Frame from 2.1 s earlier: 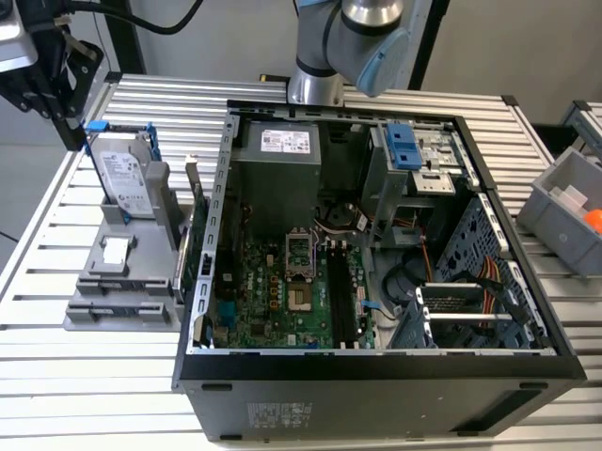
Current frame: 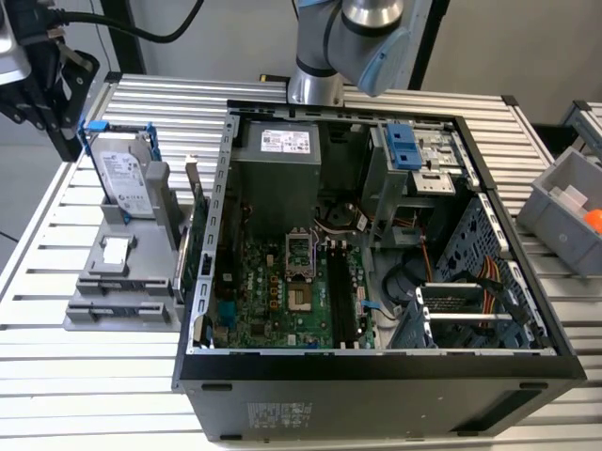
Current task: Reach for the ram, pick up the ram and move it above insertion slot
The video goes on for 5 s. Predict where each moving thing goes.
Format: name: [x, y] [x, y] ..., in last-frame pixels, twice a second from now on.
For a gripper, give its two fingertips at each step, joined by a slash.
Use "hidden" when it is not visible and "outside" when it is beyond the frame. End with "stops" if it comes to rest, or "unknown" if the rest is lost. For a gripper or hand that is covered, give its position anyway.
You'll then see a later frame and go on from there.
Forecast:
black two-finger gripper: [68, 160]/[73, 158] [67, 162]/[73, 160] [66, 164]/[72, 163] [65, 166]/[71, 165] [64, 168]/[70, 168] [63, 171]/[69, 170] [62, 173]/[68, 172] stops

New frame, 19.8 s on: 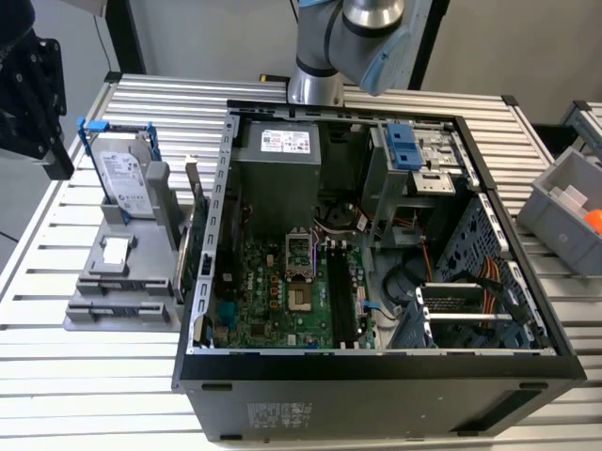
black two-finger gripper: [60, 178]/[65, 172] [59, 181]/[66, 169] [58, 185]/[67, 166] [56, 189]/[68, 162] [57, 190]/[70, 161] [59, 190]/[72, 161] [61, 190]/[73, 161] [62, 192]/[74, 163] [62, 194]/[74, 165] [62, 196]/[74, 167] [61, 199]/[74, 170]

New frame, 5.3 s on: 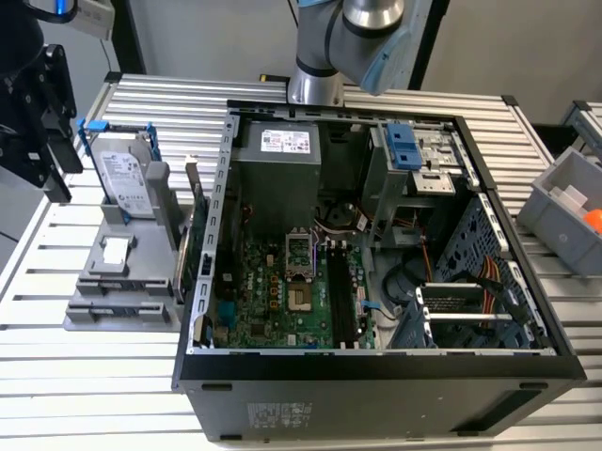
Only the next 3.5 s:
black two-finger gripper: [60, 201]/[73, 172] [63, 203]/[76, 174] [65, 205]/[78, 176] [64, 207]/[78, 178] [64, 209]/[77, 179] [64, 210]/[77, 181] stops

